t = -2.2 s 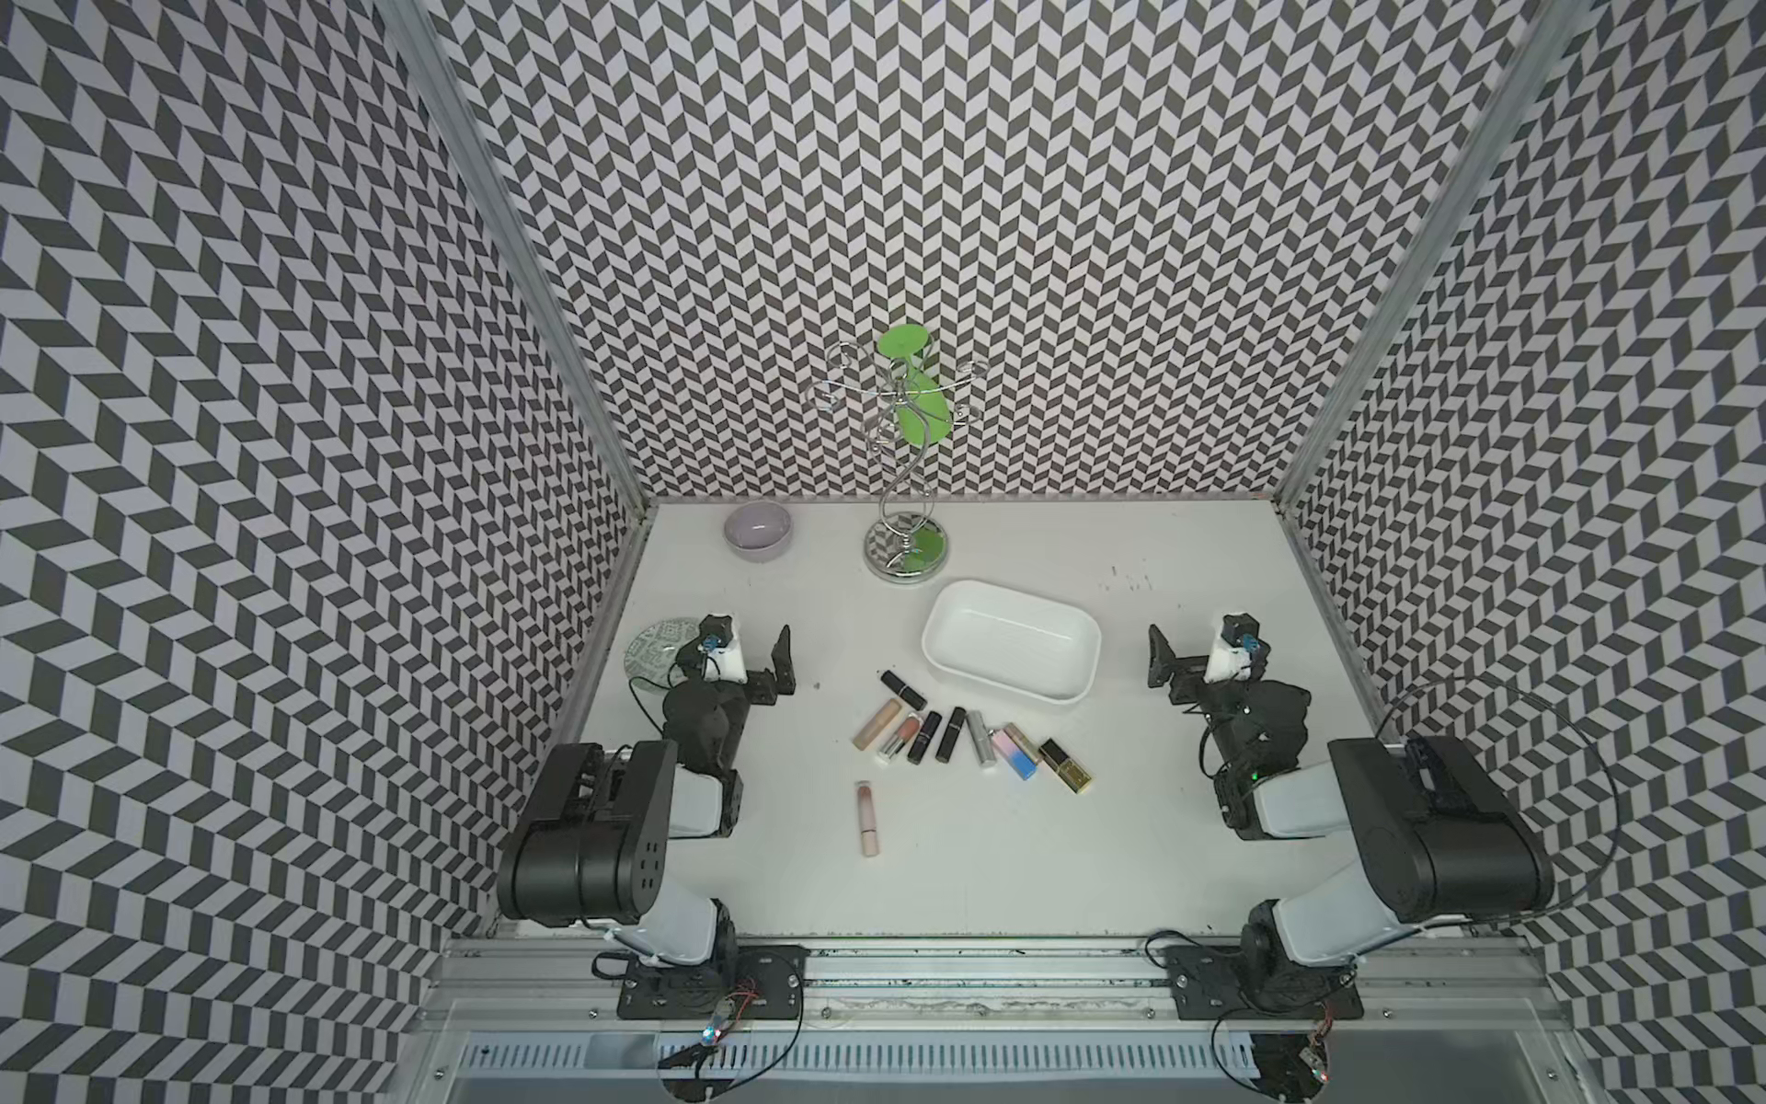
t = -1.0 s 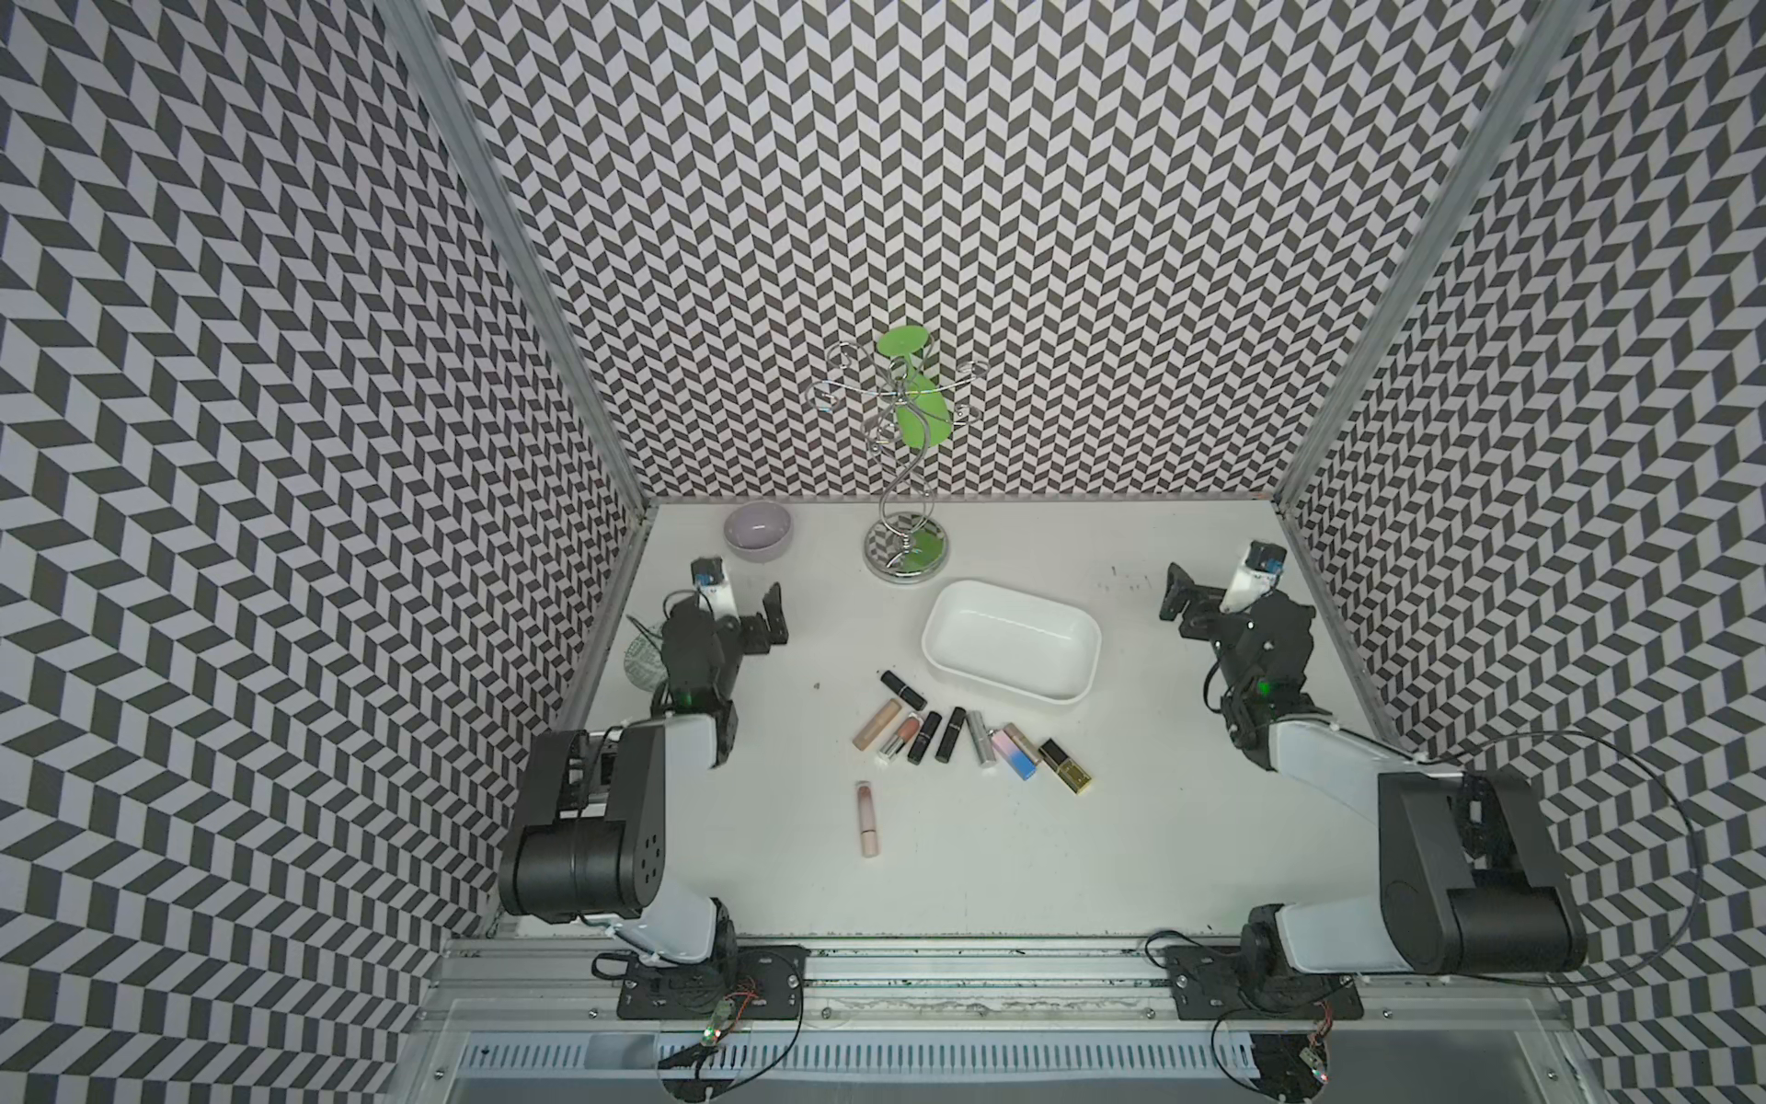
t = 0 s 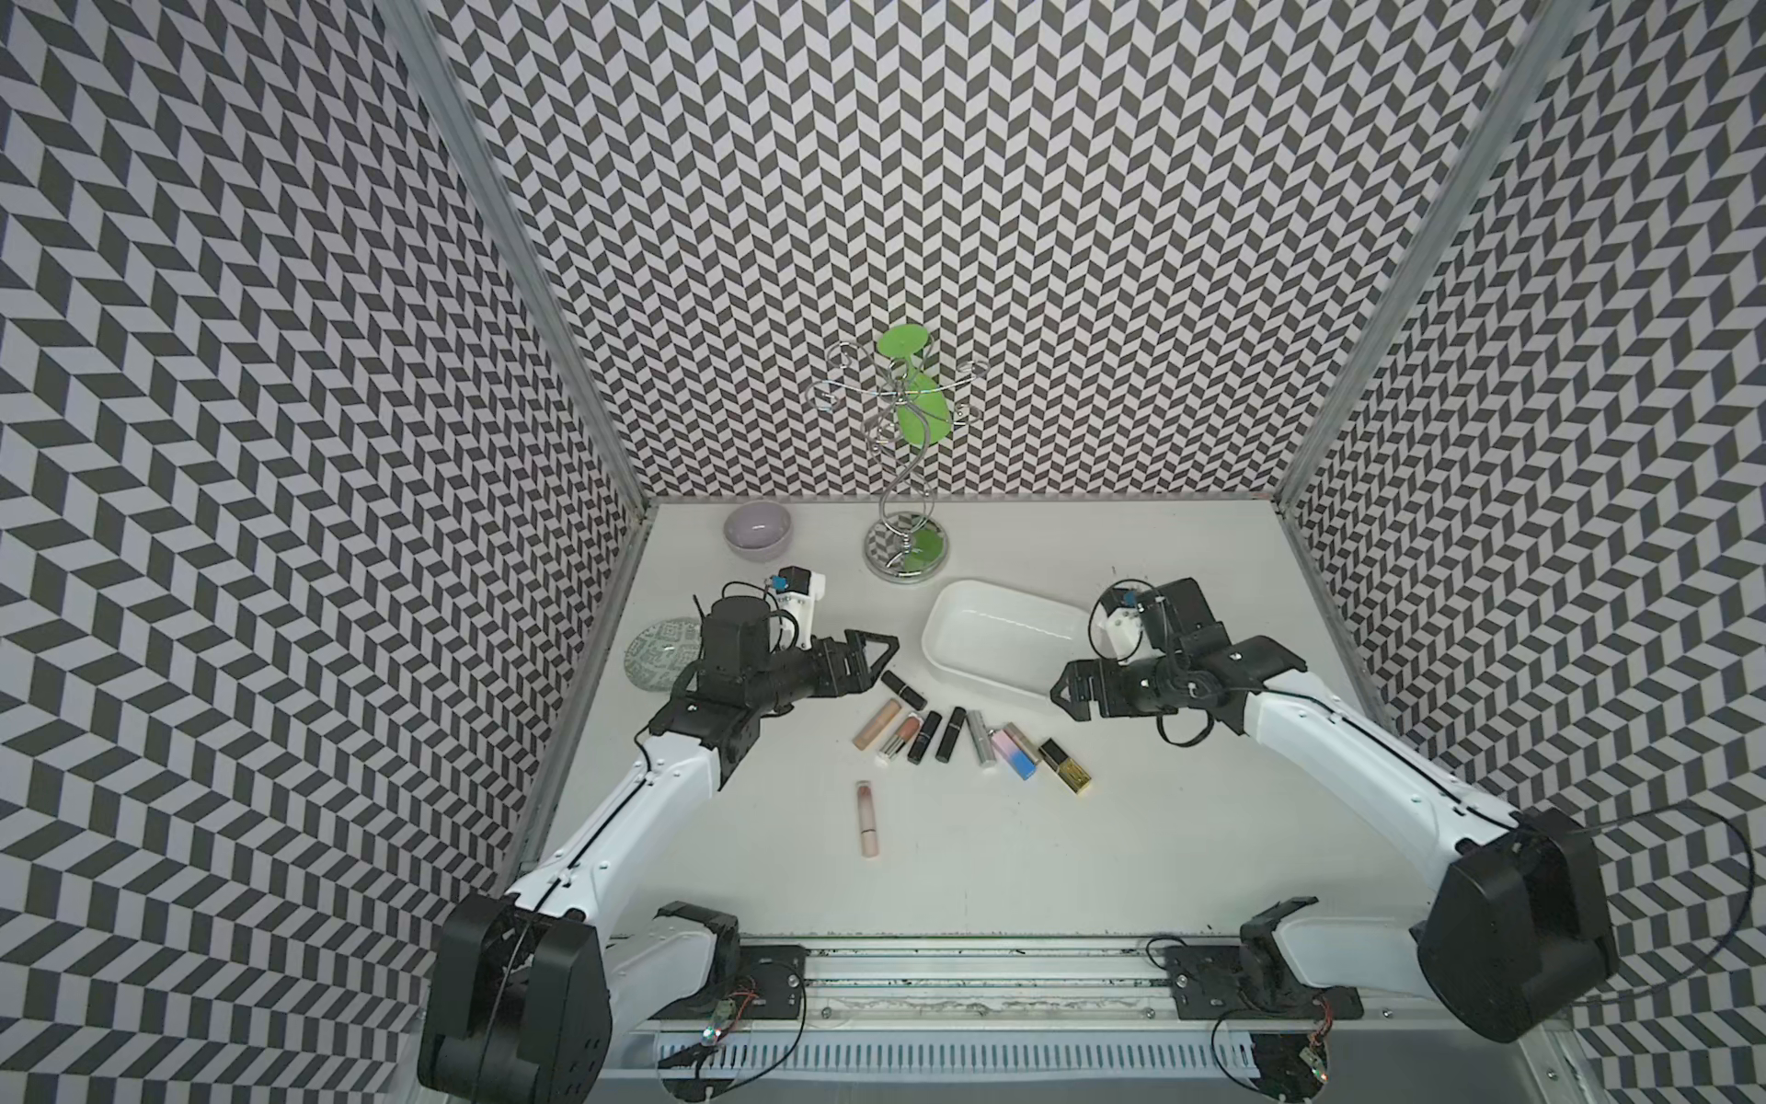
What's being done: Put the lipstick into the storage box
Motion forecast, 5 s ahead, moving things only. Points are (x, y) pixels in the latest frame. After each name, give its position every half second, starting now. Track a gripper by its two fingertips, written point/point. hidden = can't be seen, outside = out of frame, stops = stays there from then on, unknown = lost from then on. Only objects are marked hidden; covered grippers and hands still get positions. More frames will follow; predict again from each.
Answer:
white storage box: (1010, 640) (1010, 640) (1006, 640) (999, 640) (974, 638) stops
robot's left gripper: (850, 647)/(897, 643) (872, 682)/(918, 677) (862, 687)/(910, 684) (859, 698)/(909, 696) (857, 701)/(909, 702) (854, 704)/(907, 704) (858, 698)/(911, 697) (871, 702)/(922, 704) stops
robot's right gripper: (1052, 696)/(1112, 694) (1043, 705)/(1103, 712) (1071, 658)/(1108, 667) (1066, 645)/(1084, 647) (1044, 635)/(1062, 636) (1012, 625)/(1058, 621) (1033, 635)/(1082, 625) (1049, 723)/(1095, 709) (1048, 773)/(1092, 762) stops

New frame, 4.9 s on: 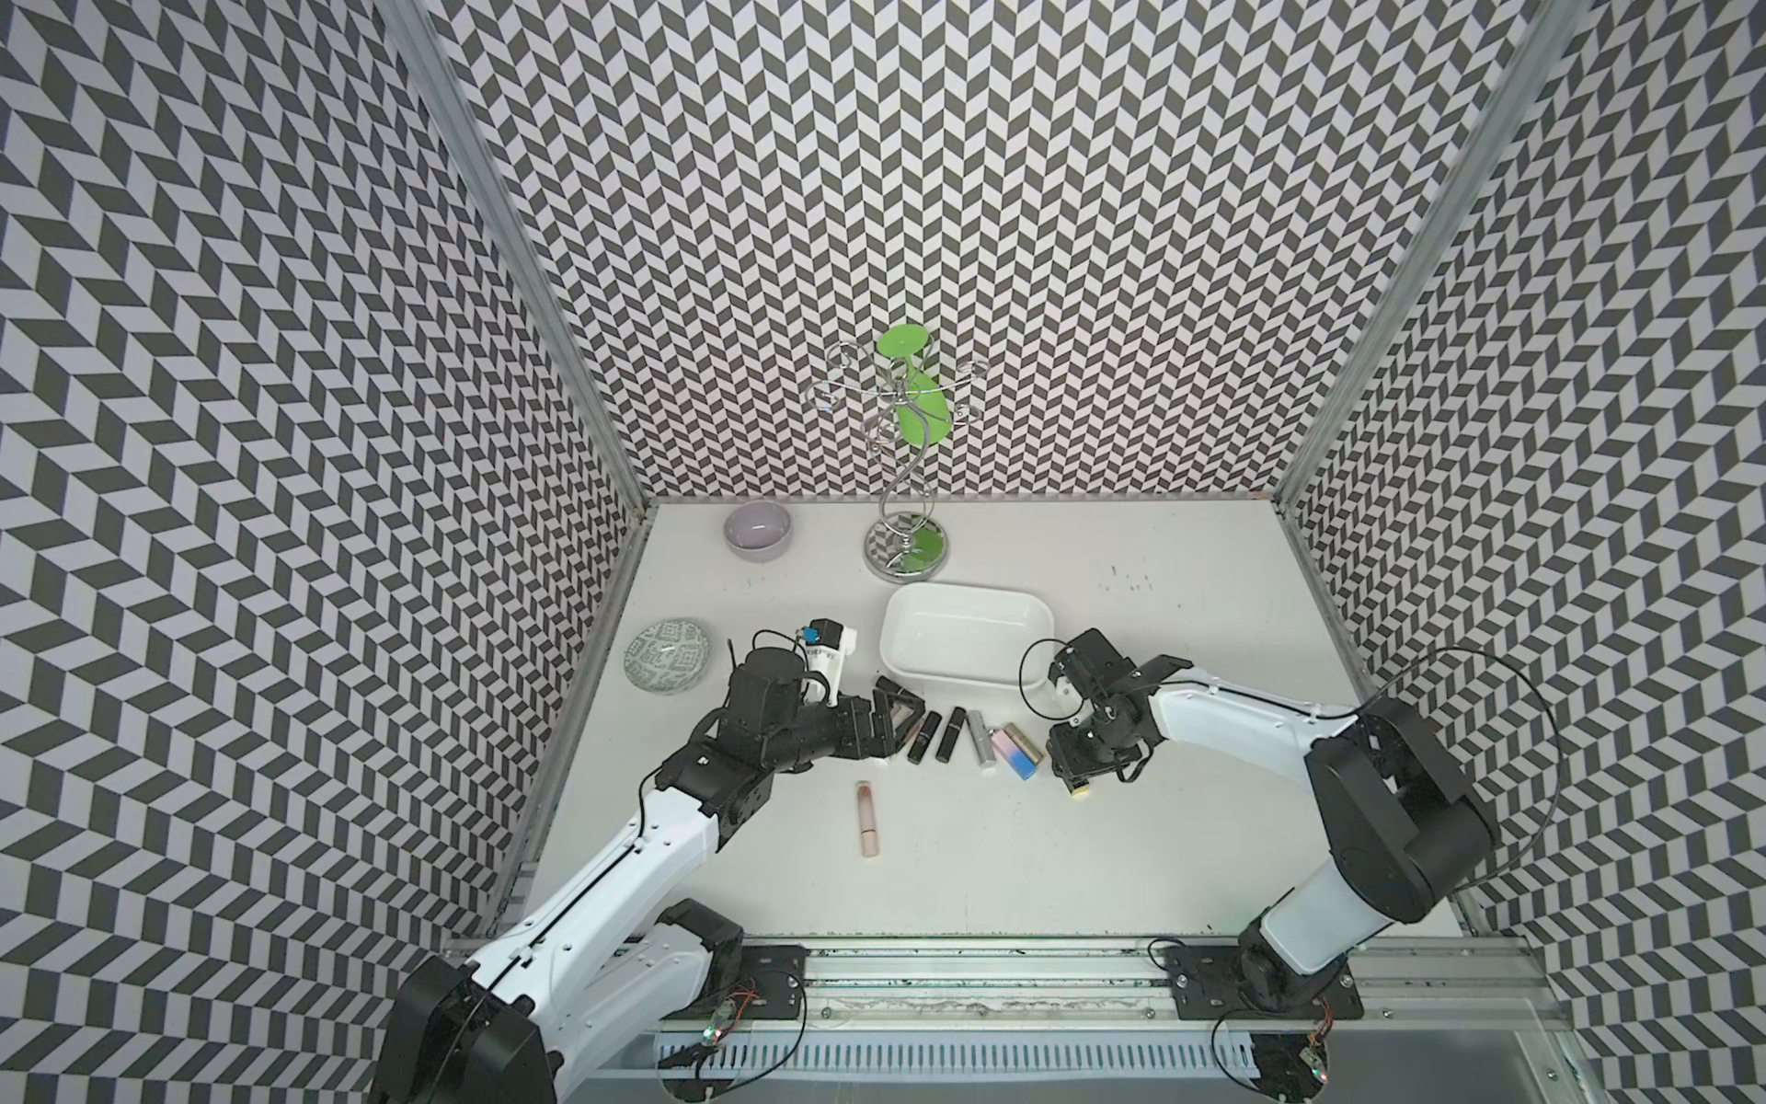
black and gold lipstick: (1068, 767) (1070, 762) (1062, 682) (1041, 658) (1019, 633) (1009, 626) (1008, 630) (996, 631) (967, 629) (938, 627) (921, 622)
robot's left gripper: (872, 705)/(923, 707) (872, 710)/(923, 710) (900, 685)/(943, 689) (952, 611)/(973, 627) (977, 614)/(990, 629) (998, 604)/(1007, 618) (1006, 604)/(1011, 610) (1008, 607)/(1011, 611) (992, 568)/(1002, 571) (939, 605)/(954, 609) (913, 609)/(928, 612)
robot's right gripper: (1055, 772)/(1079, 766) (1063, 770)/(1079, 766) (1055, 688)/(1069, 686) (1005, 631)/(1006, 628) (1006, 623)/(1003, 621) (1003, 630)/(1000, 629) (999, 637)/(996, 635) (1001, 638)/(993, 634) (1034, 572)/(1052, 567) (1066, 613)/(1117, 600) (1046, 654)/(1096, 632)

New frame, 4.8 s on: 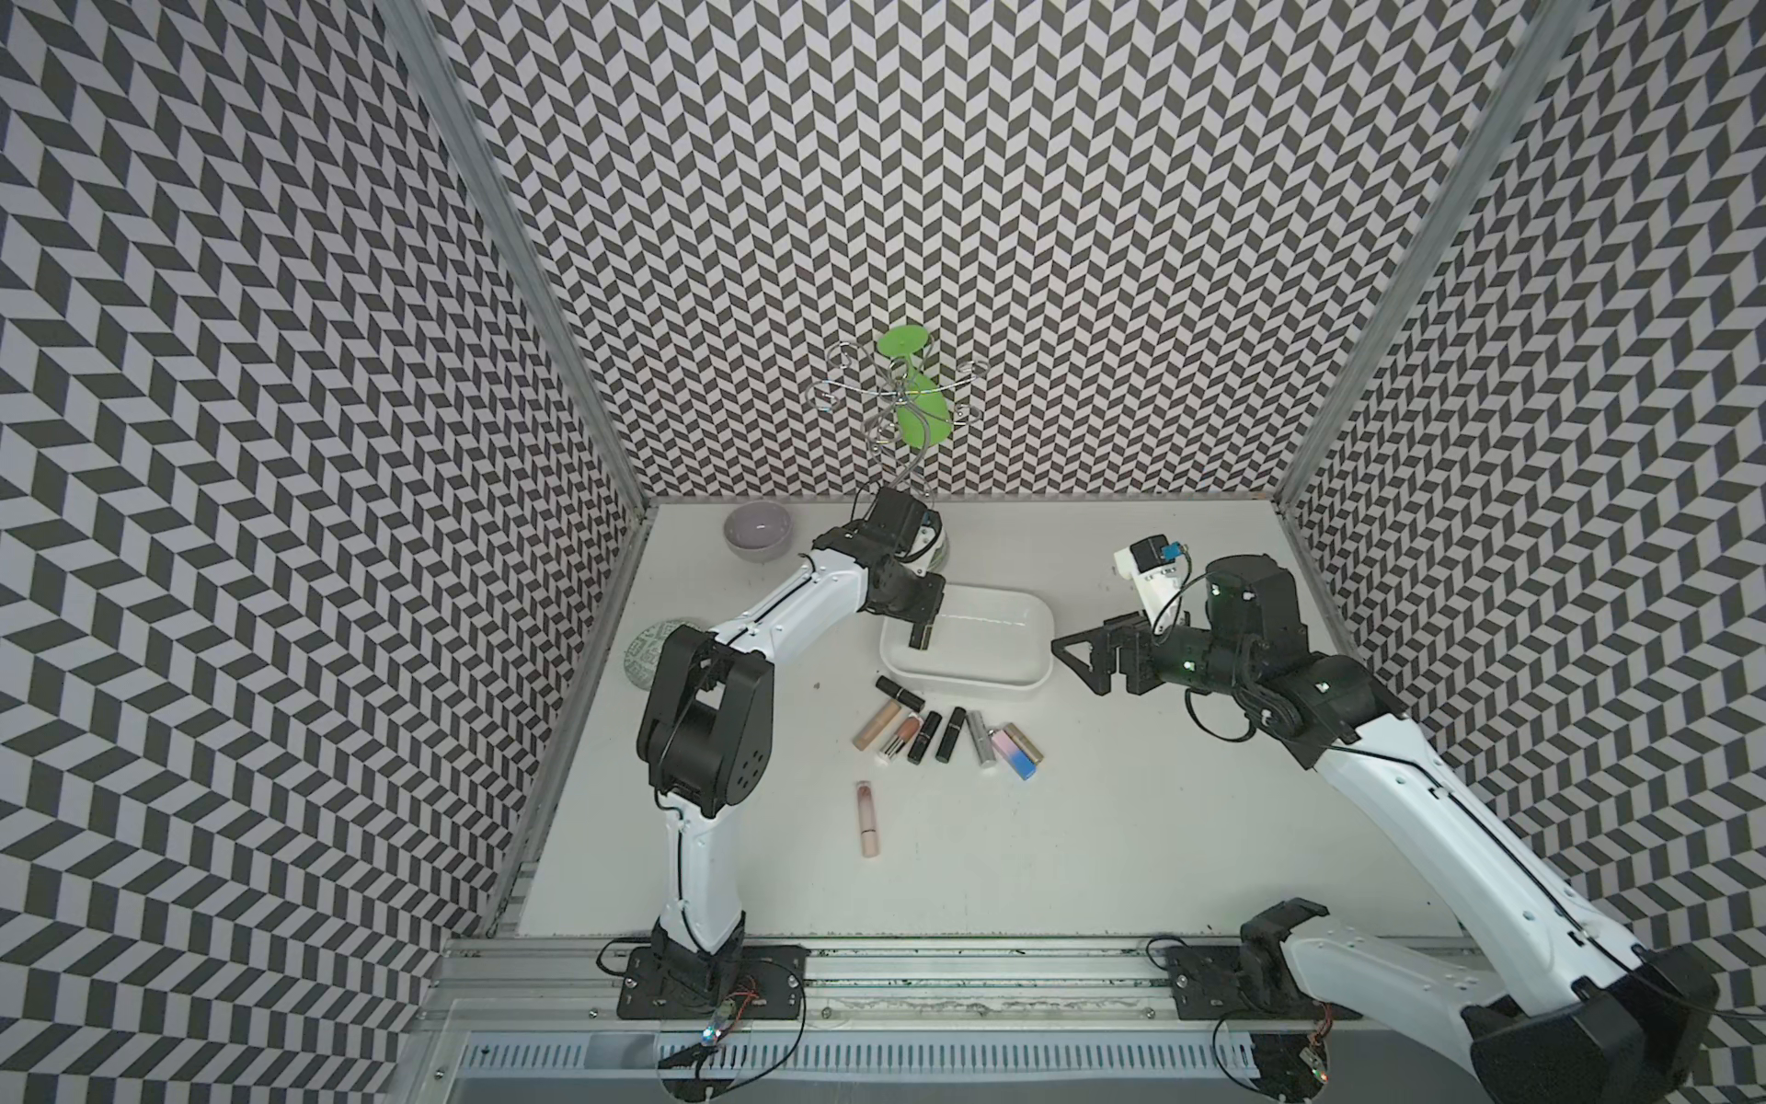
robot's left gripper: (923, 605)/(937, 608) (909, 618)/(924, 621) (912, 616)/(926, 619) (910, 614)/(927, 617) (903, 622)/(930, 626) (899, 576)/(942, 581) (875, 622)/(923, 625) (872, 689)/(915, 687) stops
robot's right gripper: (1052, 647)/(1102, 628) (1047, 656)/(1097, 633) (1052, 663)/(1103, 642) (1058, 662)/(1111, 643) (1058, 664)/(1111, 646) (1052, 663)/(1103, 646) (1008, 747)/(1055, 728) (1027, 751)/(1065, 735) (1023, 747)/(1057, 732) (1024, 744)/(1047, 733) (1027, 740)/(1040, 734)

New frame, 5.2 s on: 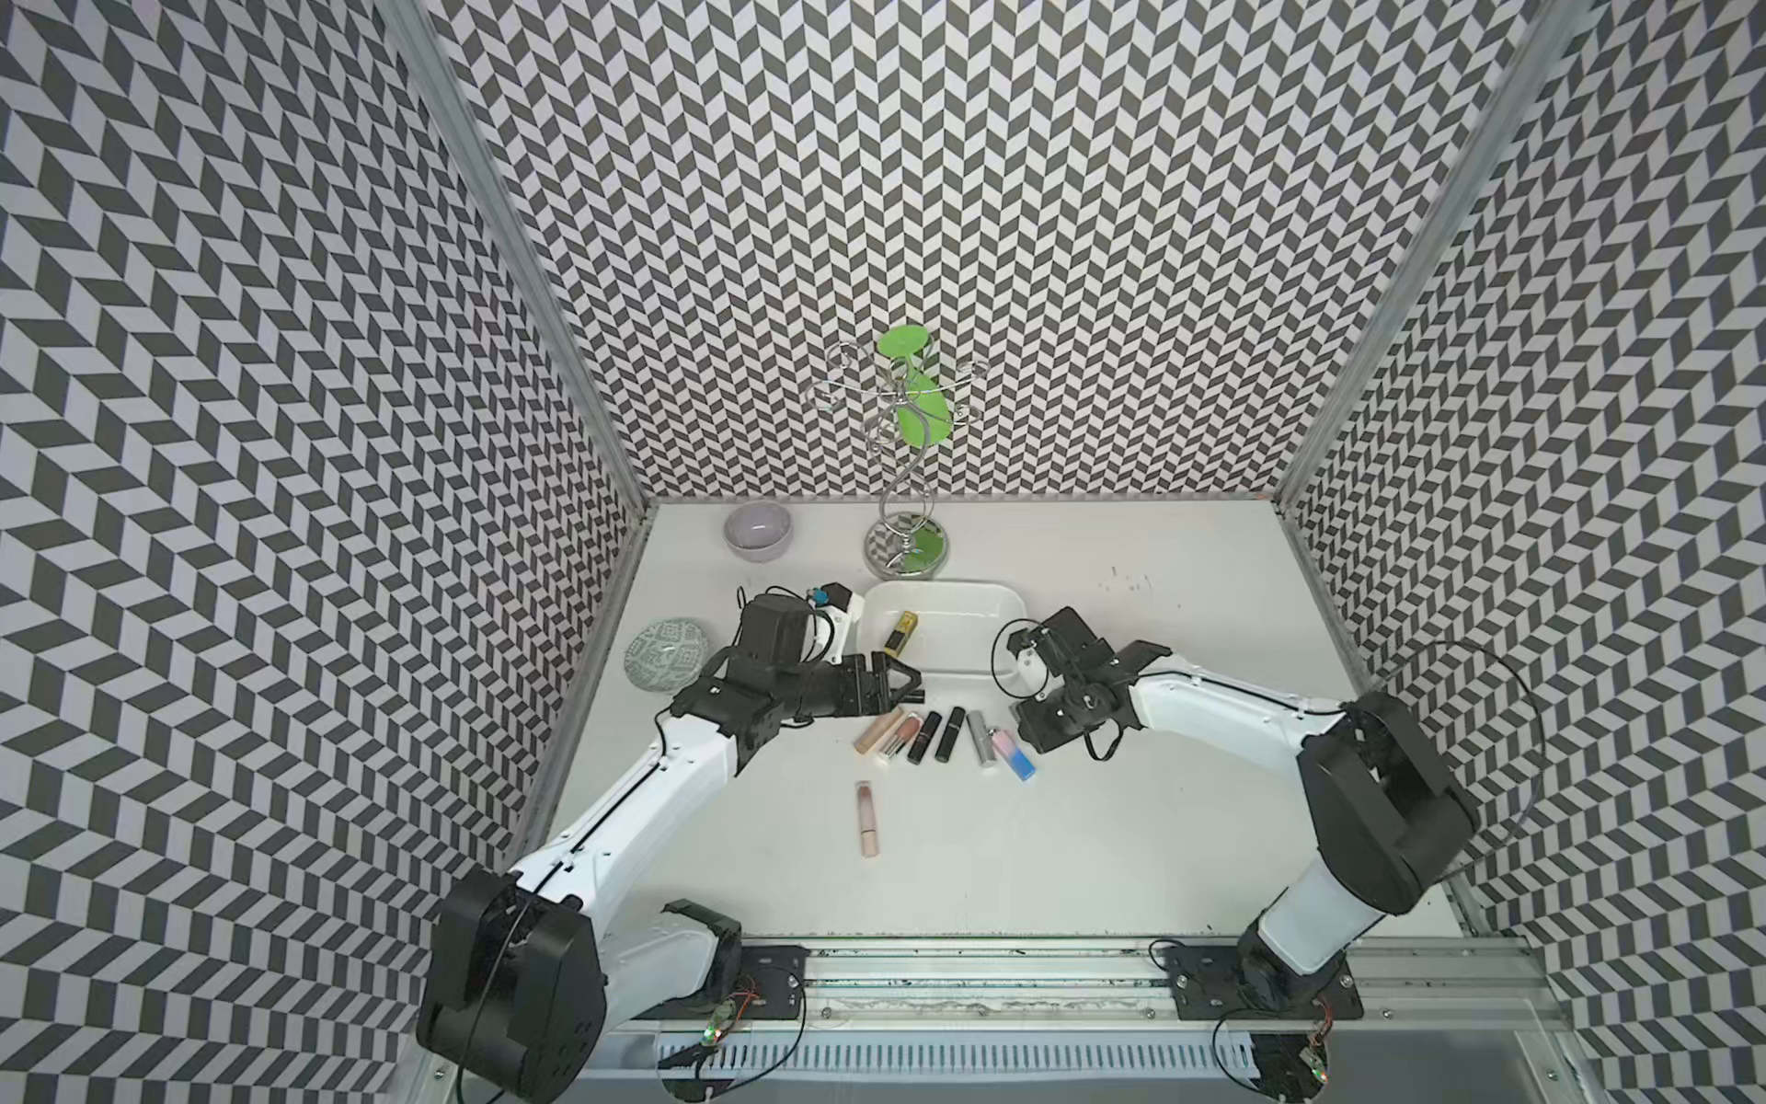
slim gold lipstick: (1027, 726) (1007, 672) (1006, 633) (1004, 627) (1004, 627) (1005, 627) (1000, 608) (961, 602) (933, 621) (921, 633) (919, 635)
robot's left gripper: (879, 682)/(920, 678) (926, 647)/(950, 643) (967, 615)/(982, 620) (993, 607)/(1005, 612) (1007, 602)/(1013, 606) (1012, 609)/(1016, 610) (1012, 600)/(1016, 601) (961, 585)/(972, 586) (928, 626)/(940, 629) (920, 624)/(932, 628) (912, 623)/(931, 628)
robot's right gripper: (1022, 734)/(1034, 728) (1001, 680)/(1009, 676) (1003, 642)/(1003, 641) (1004, 638)/(1002, 636) (1004, 636)/(1002, 635) (1003, 632)/(1002, 631) (1012, 624)/(1011, 620) (1046, 615)/(1081, 598) (1050, 639)/(1095, 613) stops

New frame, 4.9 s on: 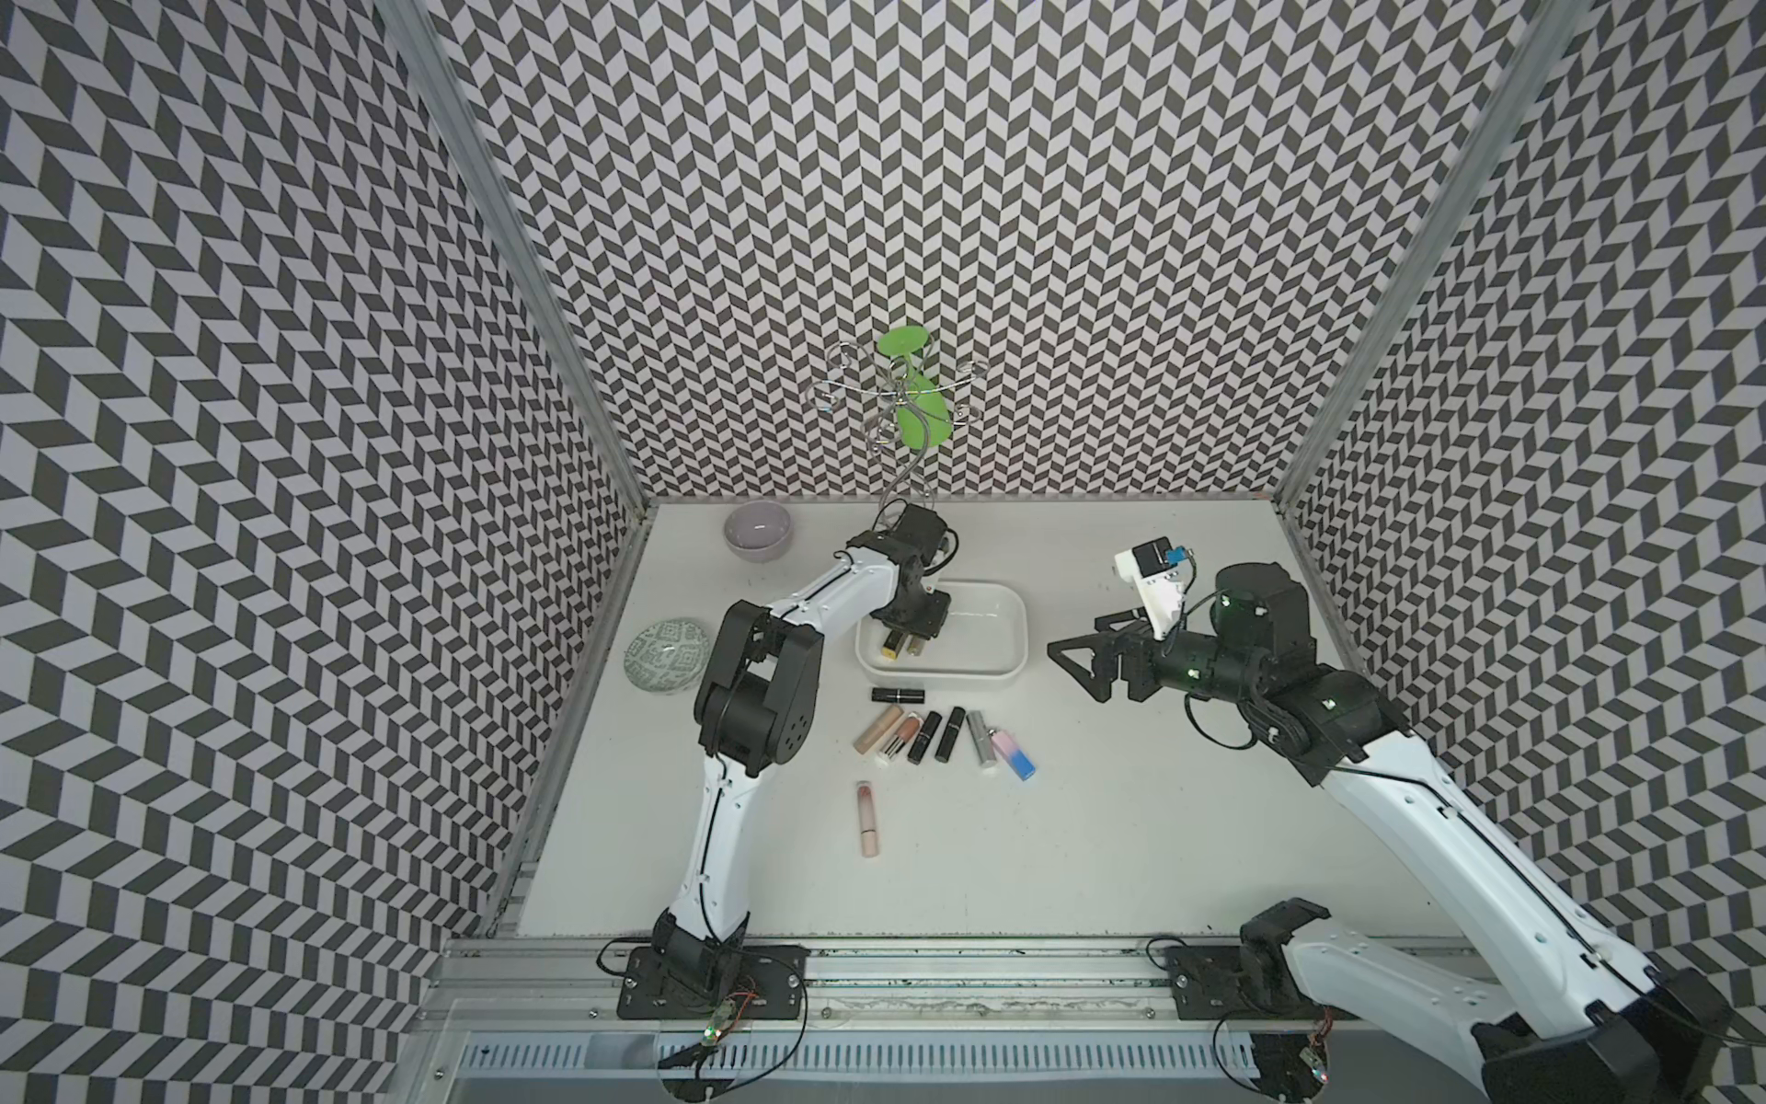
long pink lip gloss tube: (866, 817) (866, 817) (866, 817) (866, 817) (866, 819) (875, 813) (897, 790) (936, 693) (967, 639) (985, 607) (983, 602)
robot's left gripper: (914, 623)/(931, 628) (911, 613)/(934, 620) (863, 660)/(902, 664) (844, 769)/(881, 765) (858, 796)/(891, 795) (865, 807)/(880, 808) (878, 802)/(892, 803) (931, 621)/(940, 620) (967, 583)/(973, 582) (992, 582)/(996, 582) (994, 586)/(998, 586)
robot's right gripper: (1048, 650)/(1093, 627) (1052, 655)/(1097, 631) (1035, 670)/(1077, 646) (992, 752)/(1034, 716) (969, 826)/(1008, 782) (970, 825)/(1009, 779) (970, 805)/(1012, 759) (1027, 632)/(1050, 614) (1028, 620)/(1023, 612) (984, 635)/(981, 633) (965, 633)/(964, 632)

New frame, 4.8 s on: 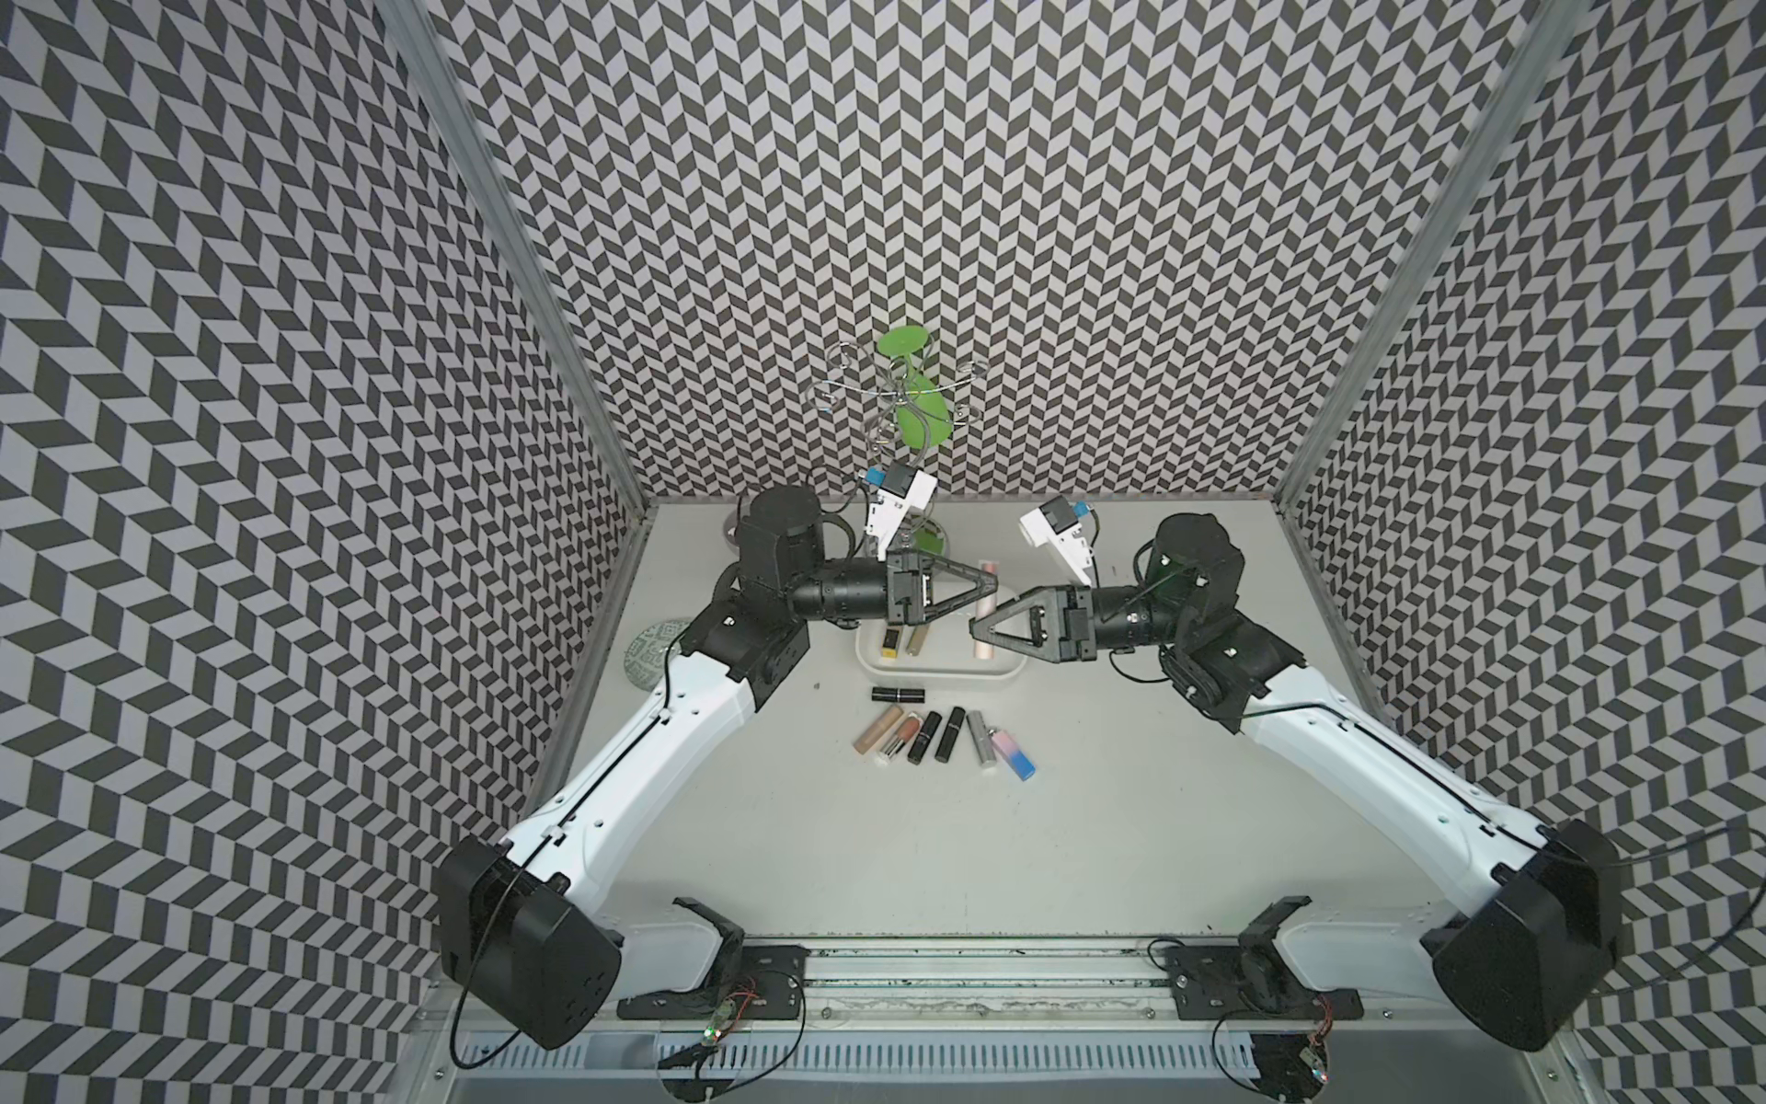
long pink lip gloss tube: (985, 607) (980, 593) (968, 610) (952, 638) (943, 638) (930, 638) stops
robot's left gripper: (993, 583)/(996, 584) (982, 588)/(992, 588) (841, 604)/(885, 595) (813, 701)/(878, 686) (816, 715)/(879, 700) (820, 720)/(883, 708) (819, 725)/(882, 712) (843, 725)/(906, 721) (873, 738)/(925, 735) stops
robot's right gripper: (972, 632)/(970, 630) (963, 628)/(963, 627) (947, 622)/(956, 624) (942, 650)/(953, 652) (937, 648)/(948, 650) (926, 643)/(944, 647) (922, 639)/(947, 644) (944, 583)/(975, 585) (1020, 690)/(1058, 685) (1034, 766)/(1080, 756) (1014, 762)/(1057, 748)

